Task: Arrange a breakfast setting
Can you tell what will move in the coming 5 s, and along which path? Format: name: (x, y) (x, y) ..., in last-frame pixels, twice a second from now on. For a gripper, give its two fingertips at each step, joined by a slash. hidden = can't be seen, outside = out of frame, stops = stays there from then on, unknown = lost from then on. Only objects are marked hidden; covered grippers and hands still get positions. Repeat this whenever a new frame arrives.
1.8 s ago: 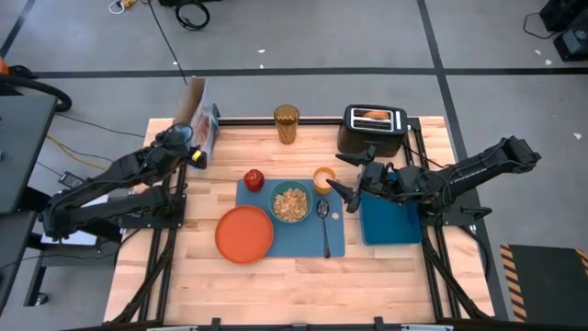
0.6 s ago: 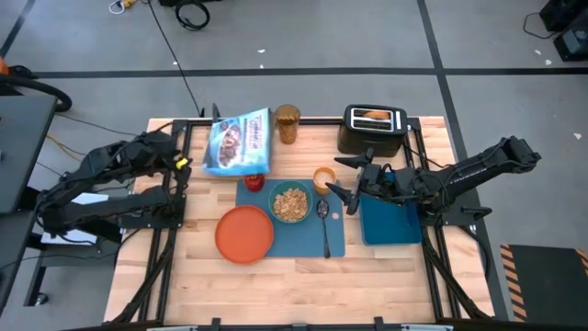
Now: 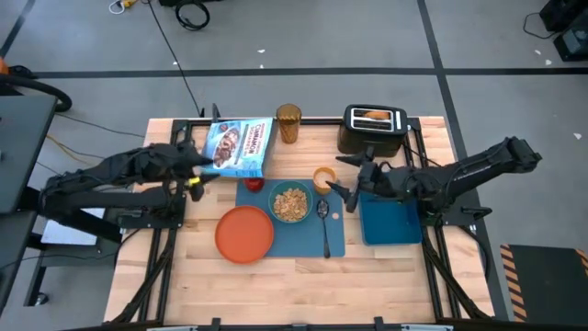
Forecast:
bagel half: (376, 117) (376, 117) (376, 117) (376, 117) (376, 117) (374, 113) (368, 109) (313, 164) (254, 226) (249, 236) (246, 239)
robot's left gripper: (215, 161)/(220, 173) (240, 190)/(240, 203) (248, 213)/(244, 227) (251, 216)/(248, 230) (251, 216)/(248, 230) (250, 216)/(247, 230) (245, 203)/(242, 218) (234, 190)/(232, 204) (225, 181)/(222, 196) stops
robot's right gripper: (325, 181)/(335, 158) (350, 151)/(363, 130) (368, 124)/(374, 112) (376, 118)/(378, 109) (376, 121)/(377, 114) (382, 116)/(382, 115) (381, 108)/(381, 106) (326, 157)/(326, 155) (269, 225)/(269, 224) (255, 241)/(254, 240) (259, 241)/(256, 237)

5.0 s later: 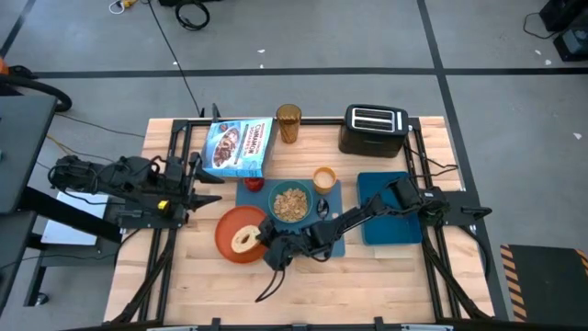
robot's left gripper: (226, 182)/(222, 197) (226, 181)/(223, 196) (240, 181)/(240, 195) (233, 166)/(235, 180) (232, 176)/(232, 190) (235, 184)/(235, 194) (229, 178)/(229, 180) stops
robot's right gripper: (259, 241)/(256, 237) (264, 241)/(260, 232) (292, 201)/(293, 192) (348, 176)/(350, 168) (367, 171)/(367, 170) (370, 175)/(370, 175) (363, 186)/(363, 185) stops

